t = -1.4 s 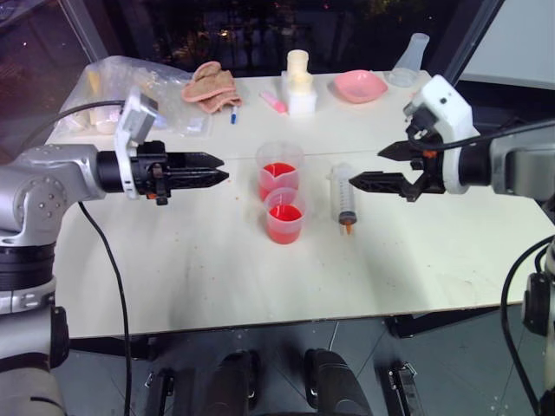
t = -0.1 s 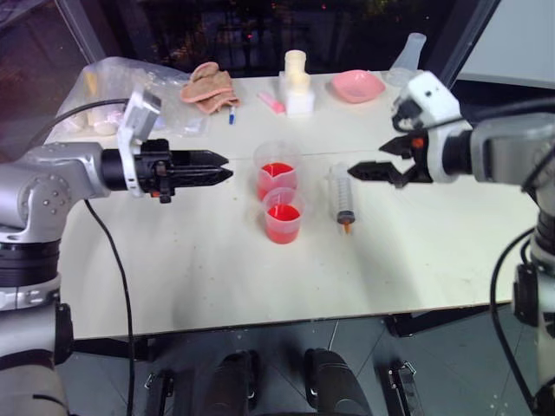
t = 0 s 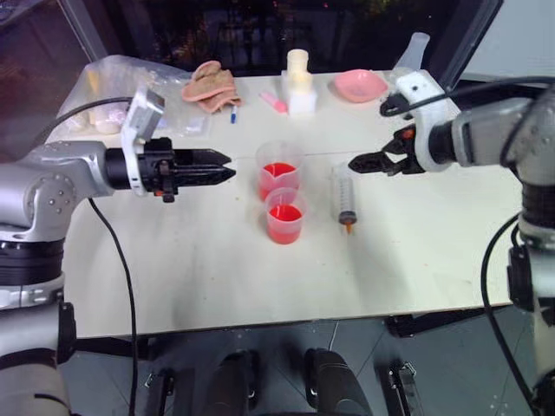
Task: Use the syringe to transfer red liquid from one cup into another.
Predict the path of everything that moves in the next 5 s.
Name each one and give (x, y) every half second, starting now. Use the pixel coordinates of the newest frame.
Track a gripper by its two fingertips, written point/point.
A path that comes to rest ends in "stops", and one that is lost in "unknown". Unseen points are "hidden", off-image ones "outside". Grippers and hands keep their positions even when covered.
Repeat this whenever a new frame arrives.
clear syringe with orange tip: (344, 195) (344, 193) (343, 192) (343, 191) (344, 160) (339, 73) (294, 81) (273, 112) (270, 141) (268, 142) (265, 142)
left gripper: (236, 172)/(232, 160) (236, 180)/(231, 167) (235, 187)/(230, 174) (234, 193)/(228, 179) (235, 176)/(229, 162) (232, 130)/(226, 119) (224, 84)/(218, 74) (224, 72)/(220, 63) (234, 89)/(229, 80) (242, 98)/(236, 89) (251, 106)/(244, 98)
right gripper: (348, 166)/(378, 151) (340, 170)/(366, 158) (333, 174)/(355, 166) (327, 178)/(344, 172) (329, 144)/(347, 139) (326, 54)/(348, 52) (283, 66)/(308, 62) (261, 98)/(284, 93) (259, 130)/(280, 124) (256, 132)/(277, 126) (252, 134)/(274, 127)

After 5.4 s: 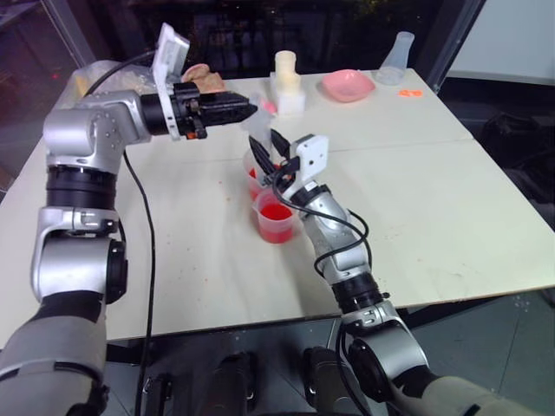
left gripper: (258, 108)/(251, 101) (265, 113)/(258, 106) (263, 113)/(259, 109) (261, 112)/(257, 109) (258, 108)/(255, 105) (257, 104)/(253, 101) (257, 101)/(253, 98) (258, 96)/(254, 93) (258, 92)/(255, 89) (262, 91)/(258, 87) (251, 81)/(246, 73)

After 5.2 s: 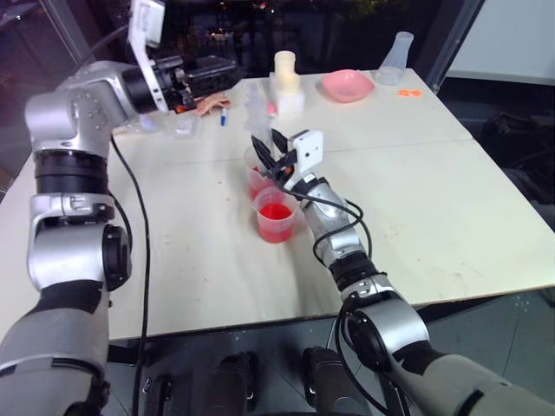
clear syringe with orange tip: (261, 135) (267, 102) (276, 79) (271, 119) (271, 125) (271, 129) (271, 130) (274, 139) (280, 136) (280, 137) (277, 141)
left gripper: (242, 75)/(237, 64) (230, 84)/(224, 78) (233, 89)/(228, 85) (267, 69)/(261, 58) (259, 69)/(254, 59) (245, 67)/(238, 60) (249, 69)/(243, 63) (271, 86)/(273, 80) (279, 83)/(283, 77) (279, 82)/(283, 76) (279, 88)/(281, 82)
right gripper: (251, 135)/(271, 128) (255, 99)/(278, 91) (261, 77)/(290, 69) (258, 120)/(285, 108) (258, 124)/(285, 114) (259, 129)/(285, 118) (259, 131)/(286, 119) (262, 139)/(287, 127) stops

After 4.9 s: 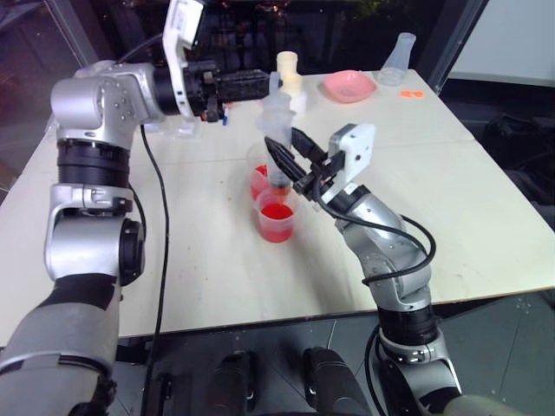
clear syringe with orange tip: (277, 140) (275, 144) (274, 144) (275, 133) (285, 119) (308, 94) (347, 114) (358, 172) (360, 189) (363, 194) (370, 198)
left gripper: (279, 87)/(282, 81) (277, 93)/(280, 87) (278, 96)/(278, 89) (286, 100)/(279, 89) (272, 101)/(263, 89) (235, 98)/(227, 89) (238, 137)/(232, 127) (237, 143)/(230, 132) (236, 144)/(229, 132) (236, 146)/(228, 134) (235, 160)/(228, 148)
right gripper: (265, 137)/(291, 127) (262, 136)/(288, 126) (261, 133)/(288, 124) (267, 125)/(293, 117) (277, 112)/(304, 104) (299, 89)/(329, 78) (333, 102)/(355, 89) (341, 159)/(358, 147) (338, 173)/(358, 158) (335, 174)/(358, 155) (369, 141)/(398, 124)

